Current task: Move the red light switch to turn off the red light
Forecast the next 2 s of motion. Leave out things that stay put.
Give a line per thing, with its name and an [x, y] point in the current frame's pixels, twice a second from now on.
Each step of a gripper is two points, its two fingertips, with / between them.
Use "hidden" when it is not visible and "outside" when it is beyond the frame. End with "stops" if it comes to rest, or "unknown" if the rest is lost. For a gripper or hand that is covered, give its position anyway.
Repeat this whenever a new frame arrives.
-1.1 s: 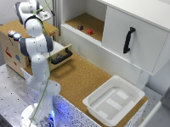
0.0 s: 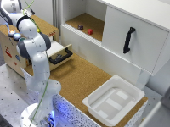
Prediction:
gripper: [17, 22]/[9, 26] [14, 24]/[8, 26] [12, 26]/[11, 26] [11, 27]/[11, 27] [10, 28]/[10, 28]

